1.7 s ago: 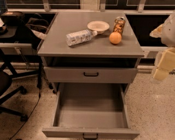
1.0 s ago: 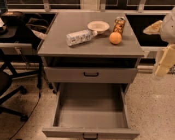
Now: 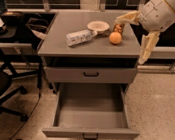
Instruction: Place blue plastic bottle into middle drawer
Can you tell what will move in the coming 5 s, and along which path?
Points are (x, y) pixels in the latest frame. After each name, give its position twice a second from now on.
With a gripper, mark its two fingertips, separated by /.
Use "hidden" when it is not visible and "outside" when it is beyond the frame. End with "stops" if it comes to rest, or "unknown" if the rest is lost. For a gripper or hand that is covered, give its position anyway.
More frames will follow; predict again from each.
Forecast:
robot gripper: (115, 21)/(141, 63) (111, 17)/(133, 56) (106, 13)/(126, 49) (103, 11)/(119, 44) (103, 13)/(113, 43) (98, 18)/(108, 45) (97, 18)/(105, 45) (95, 16)/(102, 44) (86, 14)/(95, 42) (78, 17)/(89, 44) (71, 20)/(84, 46)

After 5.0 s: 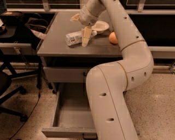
clear plastic bottle with white cap: (81, 37) (81, 37) (81, 37) (81, 37) (81, 37) (81, 38) (81, 38) (82, 36) (87, 30) (91, 24) (94, 29)
robot gripper: (71, 20)/(84, 46) (65, 23)/(79, 48) (66, 23)/(80, 48) (71, 26)/(83, 50) (72, 28)/(83, 51) (72, 32)/(80, 48) (73, 35)/(78, 45) (75, 33)/(79, 42) (79, 25)/(82, 36) (84, 18)/(86, 30) (87, 22)/(87, 34)

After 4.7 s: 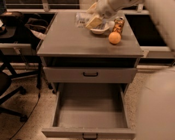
clear plastic bottle with white cap: (93, 22) (95, 32) (96, 43) (98, 51) (99, 53) (100, 57) (101, 68) (100, 70) (102, 75) (103, 81) (103, 86)
robot gripper: (85, 15)/(87, 28) (88, 25)/(87, 37) (90, 35)/(88, 47) (92, 42)/(89, 54) (94, 44)/(90, 56) (95, 48)/(91, 60) (96, 60)/(91, 71) (96, 62)/(91, 72) (98, 67)/(92, 77) (99, 73)/(93, 82) (100, 78)/(94, 86)

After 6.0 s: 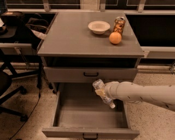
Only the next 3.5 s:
clear plastic bottle with white cap: (103, 93) (105, 99) (104, 102) (104, 106) (106, 111) (105, 112) stops
robot gripper: (103, 86)/(96, 92) (104, 92)/(97, 97) (104, 95)/(97, 101) (104, 99)/(97, 104) (105, 104)/(99, 110) (105, 105)/(99, 110) (104, 106)/(98, 111) (106, 106)/(99, 110)

